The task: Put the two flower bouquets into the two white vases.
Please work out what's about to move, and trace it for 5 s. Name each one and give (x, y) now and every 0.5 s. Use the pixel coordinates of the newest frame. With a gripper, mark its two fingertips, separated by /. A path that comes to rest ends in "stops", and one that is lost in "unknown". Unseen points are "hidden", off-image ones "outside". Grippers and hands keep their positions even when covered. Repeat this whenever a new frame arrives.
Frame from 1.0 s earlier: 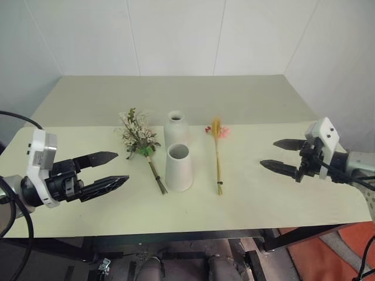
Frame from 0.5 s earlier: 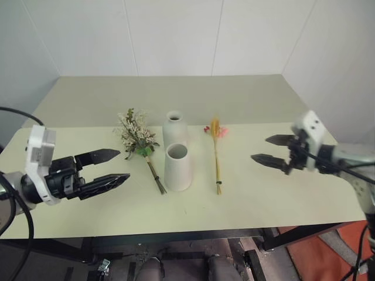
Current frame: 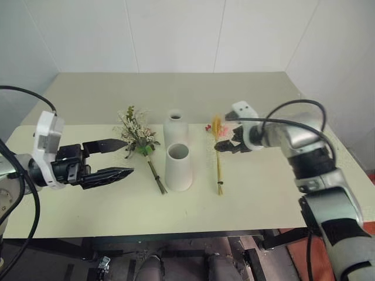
yellow wheat bouquet with pink flowers: (217, 150) (217, 150) (204, 112) (186, 66) (172, 32) (165, 43) (169, 63) (175, 76) stops
white dried flower bouquet with green leaves: (140, 143) (140, 143) (140, 143) (140, 143) (140, 143) (140, 143) (140, 143) (140, 143) (139, 143) (134, 138) (121, 112)
left gripper: (128, 143)/(134, 169) (127, 150)/(132, 176) (125, 151)/(132, 177) (124, 151)/(132, 177) (122, 151)/(130, 177) (120, 152)/(129, 178) (122, 153)/(137, 168) (131, 158)/(148, 164) (145, 155)/(155, 160) (137, 151)/(141, 153) (127, 128)/(130, 130)
right gripper: (224, 133)/(214, 147) (219, 145)/(210, 157) (202, 115)/(198, 120) (184, 72)/(180, 75) (169, 40)/(166, 42) (162, 62)/(159, 63) (190, 77)/(180, 88) (217, 94)/(207, 116) (234, 128)/(238, 155) (240, 137)/(246, 166) (242, 142)/(246, 171)

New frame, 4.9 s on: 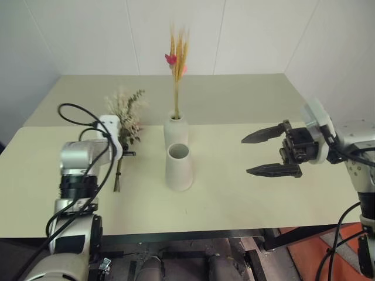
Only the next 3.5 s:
white dried flower bouquet with green leaves: (123, 130) (115, 38) (141, 43) (167, 48) (188, 72) (196, 106) stops
left gripper: (124, 146)/(128, 148) (137, 56)/(141, 58) (160, 65)/(165, 68) (183, 75)/(188, 78) (191, 91)/(201, 98) (167, 119)/(180, 137) (118, 153)/(126, 174) (105, 151)/(115, 174)
right gripper: (241, 142)/(246, 171) (244, 145)/(247, 173) (246, 146)/(248, 174) (248, 147)/(248, 174) (250, 147)/(249, 176) (250, 148)/(249, 175) (250, 145)/(249, 171) (257, 141)/(253, 164)

